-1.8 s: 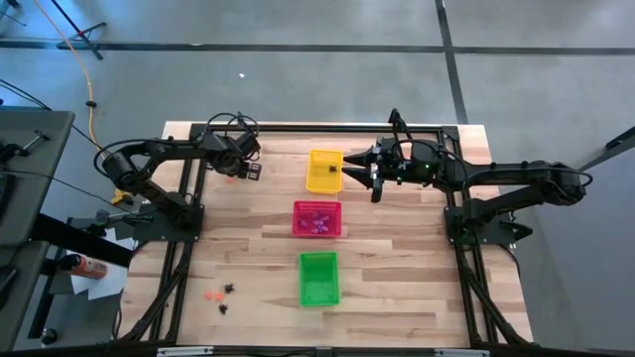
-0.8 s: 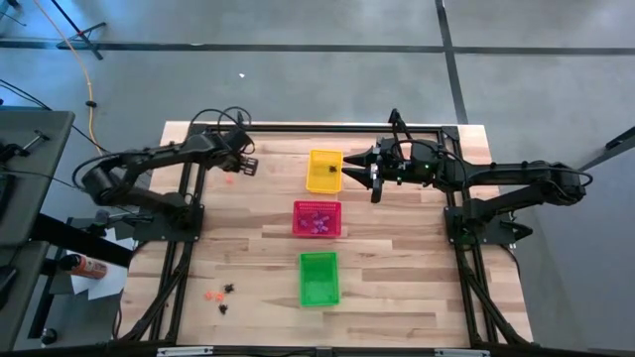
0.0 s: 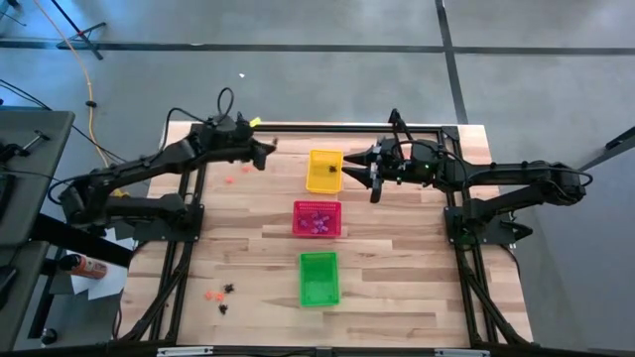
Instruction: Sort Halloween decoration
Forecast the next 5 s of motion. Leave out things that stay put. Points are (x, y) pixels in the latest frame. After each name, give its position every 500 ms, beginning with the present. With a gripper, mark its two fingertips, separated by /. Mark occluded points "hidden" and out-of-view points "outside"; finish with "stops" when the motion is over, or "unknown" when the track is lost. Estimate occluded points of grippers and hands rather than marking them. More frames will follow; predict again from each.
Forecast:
black toy spider: (275, 141) (291, 146) (307, 151) (320, 156) hidden hidden hidden (330, 178) stops
robot's left gripper: (276, 149)/(276, 149) (299, 163)/(299, 163) (300, 171)/(300, 171) (321, 161)/(321, 161) (322, 176)/(322, 176) (321, 176)/(322, 177) (305, 137)/(311, 142) (286, 157)/(286, 168) (289, 164)/(289, 176) (288, 158)/(289, 170) (287, 155)/(289, 166)
robot's right gripper: (342, 168)/(344, 158) (343, 165)/(344, 155) (343, 169)/(343, 158) (346, 159)/(347, 147) (350, 154)/(352, 143) (350, 155)/(351, 145) (350, 156)/(351, 145) (350, 156)/(351, 146) (349, 158)/(350, 148) (355, 154)/(360, 149) (398, 158)/(407, 158)

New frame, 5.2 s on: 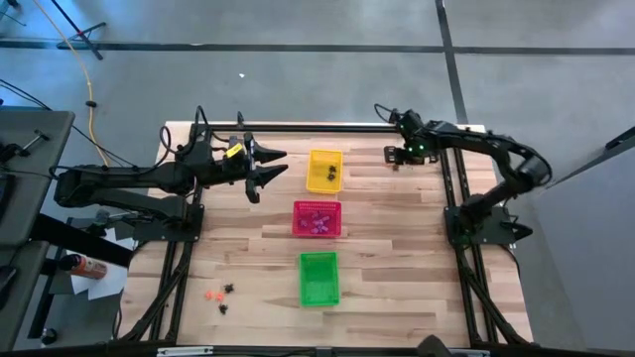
black toy spider: (396, 168) (396, 168) (386, 165) (370, 160) (354, 155) (347, 166) (328, 162) hidden hidden hidden hidden
robot's left gripper: (287, 154)/(289, 165) (287, 154)/(289, 165) (287, 156)/(289, 167) (287, 154)/(288, 166) (286, 152)/(288, 163) (290, 157)/(291, 169) (278, 139)/(277, 151) (274, 133)/(275, 145) stops
robot's right gripper: (396, 164)/(405, 164) (396, 167)/(403, 167) (394, 166)/(397, 166) (395, 157)/(396, 157) (361, 146)/(361, 146) (352, 165)/(352, 165) (340, 161)/(340, 161) (322, 157)/(322, 157) (323, 165)/(323, 165) (324, 169)/(324, 169) (323, 170)/(326, 169)

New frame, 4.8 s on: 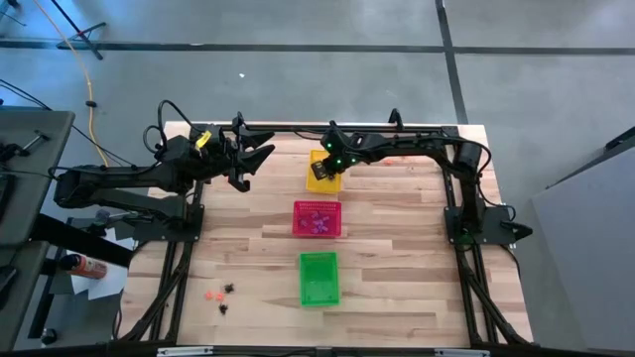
robot's left gripper: (275, 133)/(275, 145) (275, 133)/(275, 145) (282, 143)/(283, 154) (288, 159)/(289, 170) (289, 168)/(289, 179) (257, 225)/(255, 235) (229, 280)/(225, 291) (230, 281)/(227, 292) (231, 282)/(229, 293) (231, 279)/(229, 290) (233, 276)/(231, 287)
robot's right gripper: (324, 171)/(325, 171) (320, 168)/(327, 165) (345, 157)/(351, 150) (360, 166)/(360, 154) (358, 168)/(357, 156) stops

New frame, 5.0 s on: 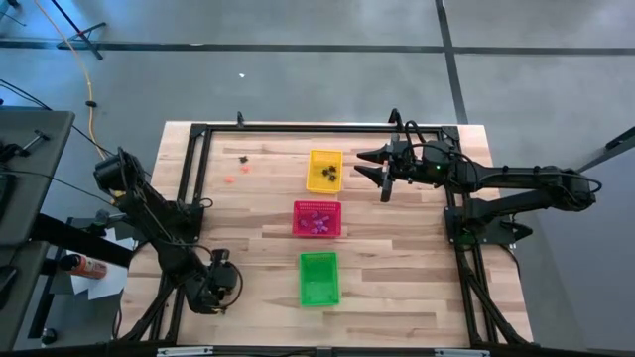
robot's left gripper: (233, 276)/(231, 288) (229, 277)/(227, 288) (224, 267)/(223, 279) (224, 268)/(223, 280) (230, 261)/(228, 272) (233, 264)/(232, 275) (239, 262)/(238, 273) (241, 263)/(241, 274) (241, 266)/(242, 269) (243, 266)/(243, 266) (242, 263)/(242, 263)

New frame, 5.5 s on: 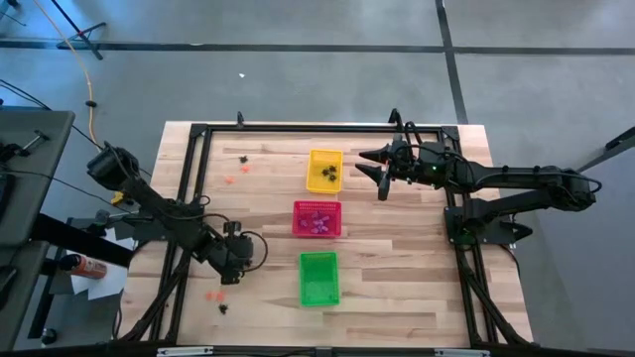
black toy spider: (247, 263) hidden hidden hidden hidden hidden (279, 202) (275, 194) (275, 194) hidden hidden
robot's left gripper: (247, 251)/(247, 260) (249, 251)/(249, 260) (246, 256)/(245, 264) (245, 255)/(245, 263) (246, 254)/(246, 262) (248, 255)/(248, 258) (249, 253)/(249, 253) (262, 204)/(264, 210) (269, 188)/(272, 196) stops

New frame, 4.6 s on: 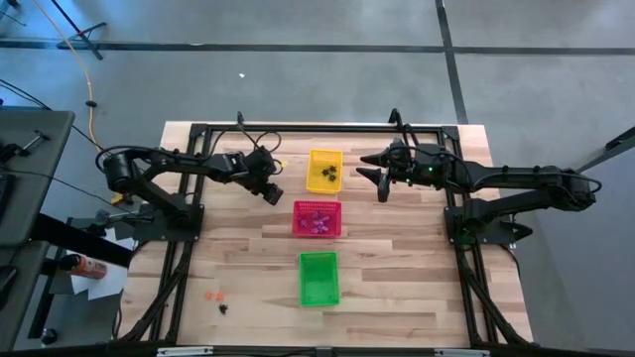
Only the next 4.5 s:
black toy spider: hidden hidden hidden hidden (301, 145) (307, 147) (318, 150) (324, 152) hidden hidden
robot's left gripper: (272, 192)/(278, 196) (270, 192)/(276, 196) (270, 190)/(273, 193) (273, 181)/(273, 181) (295, 140)/(295, 140) (305, 160)/(305, 160) (313, 156)/(313, 156) (324, 160)/(324, 160) (321, 175)/(321, 175) (320, 173)/(323, 175)
robot's right gripper: (357, 169)/(360, 160) (357, 170)/(361, 161) (357, 170)/(361, 161) (358, 168)/(362, 159) (356, 157)/(360, 148) (356, 168)/(356, 156) (356, 166)/(357, 154) (356, 156)/(359, 145) stops

